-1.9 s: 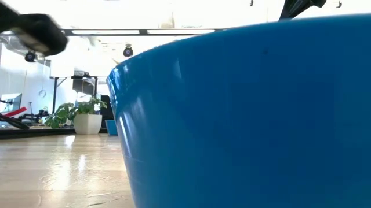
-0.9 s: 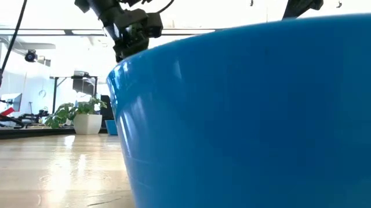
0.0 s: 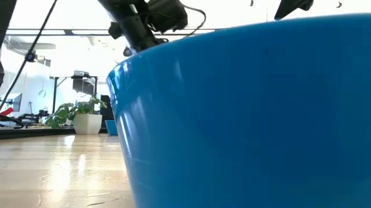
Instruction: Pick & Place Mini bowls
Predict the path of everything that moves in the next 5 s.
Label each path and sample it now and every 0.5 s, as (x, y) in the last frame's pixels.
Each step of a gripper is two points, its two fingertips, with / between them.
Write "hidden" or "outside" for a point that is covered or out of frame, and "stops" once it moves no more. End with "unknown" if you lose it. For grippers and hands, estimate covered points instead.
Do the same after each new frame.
robot's left gripper: (184, 108)/(184, 108) (185, 118)/(185, 118) (186, 117)/(187, 116) (200, 89)/(202, 87) (184, 45)/(184, 43) (160, 36)/(160, 34) (148, 25)/(147, 22) (142, 21)/(141, 18) (140, 23)/(139, 20) (140, 23)/(138, 21) (138, 14)/(137, 11)
robot's right gripper: (275, 30)/(275, 30) (275, 30)/(275, 30) (274, 31)/(274, 31) (265, 32)/(265, 32) (250, 47)/(250, 47) (239, 51)/(239, 51) (242, 65)/(242, 65) (232, 84)/(232, 85) (209, 114)/(211, 114) (207, 121)/(209, 121) (208, 123)/(210, 123)

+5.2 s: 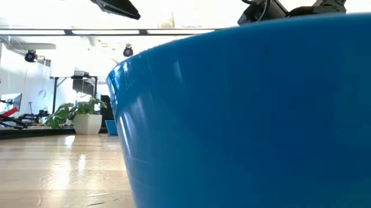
robot's right gripper: (208, 122)/(210, 122) (204, 118)/(206, 119) (202, 117)/(205, 118) (191, 134)/(193, 134) (190, 122)/(192, 122) (194, 123)/(196, 123) (198, 134)/(200, 135) (202, 139)/(203, 139) (199, 135)/(199, 135) (184, 117)/(184, 117) (184, 98)/(184, 98)

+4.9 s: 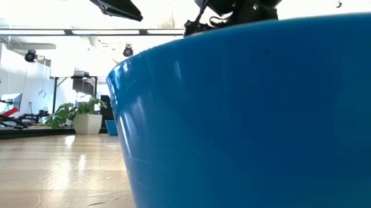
robot's right gripper: (184, 102)/(184, 102) (192, 74)/(192, 74) (229, 39)/(229, 39) (254, 43)/(254, 43) (271, 59)/(271, 59) (273, 63)/(273, 63) (274, 66)/(274, 66) (272, 65)/(276, 64) (278, 67)/(282, 67) (281, 70)/(284, 69) (279, 75)/(281, 74)

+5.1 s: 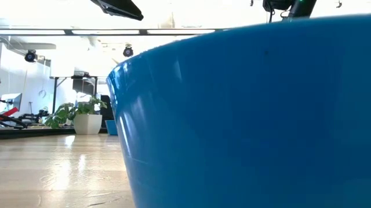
robot's left gripper: (141, 16)/(140, 13) (149, 21)/(149, 19) (161, 65)/(161, 65) (168, 94)/(168, 96) (177, 110)/(178, 112) (182, 115)/(183, 117) (182, 118)/(182, 119) (180, 125)/(181, 126) (175, 122)/(175, 122) (181, 93)/(181, 93) (189, 84)/(189, 84)
robot's right gripper: (278, 73)/(281, 73) (276, 57)/(278, 57) (269, 48)/(270, 48) (269, 49)/(270, 49) (269, 48)/(270, 49) (269, 48)/(270, 49) (269, 48)/(270, 49) (268, 47)/(270, 48) (268, 47)/(270, 48) (268, 47)/(269, 47) (265, 45)/(266, 46)

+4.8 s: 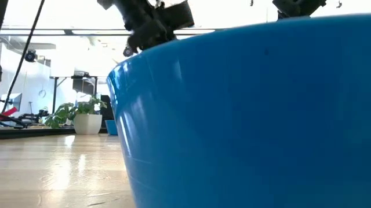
robot's left gripper: (185, 83)/(185, 83) (190, 100)/(190, 100) (206, 109)/(206, 109) (210, 114)/(210, 114) (213, 104)/(212, 104) (205, 54)/(205, 54) (180, 21)/(181, 20) (166, 13)/(166, 12) (165, 15)/(165, 15) (163, 21)/(163, 21) (163, 21)/(163, 21)
robot's right gripper: (268, 48)/(269, 48) (262, 44)/(263, 45) (262, 52)/(263, 54) (262, 52)/(263, 53) (262, 52)/(263, 53) (273, 48)/(272, 51) (274, 54)/(272, 57) (260, 81)/(258, 84) (246, 105)/(242, 108) (226, 117)/(224, 120) (217, 119)/(217, 120)

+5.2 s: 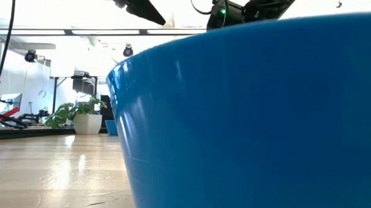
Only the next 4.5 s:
purple mini bowl: hidden hidden hidden hidden hidden (254, 7) (277, 23) hidden hidden hidden
robot's left gripper: (163, 21)/(163, 21) (163, 21)/(163, 21) (163, 21)/(163, 21) (163, 21)/(163, 21) (163, 20)/(163, 20) (167, 9)/(167, 8) stops
robot's right gripper: (218, 125)/(218, 125) (220, 135)/(219, 135) (221, 139)/(221, 139) (217, 128)/(217, 128) (227, 76)/(227, 76) (252, 25)/(252, 25) (283, 28)/(283, 28) (303, 38)/(303, 38) (316, 45)/(316, 45) (317, 51)/(317, 51)

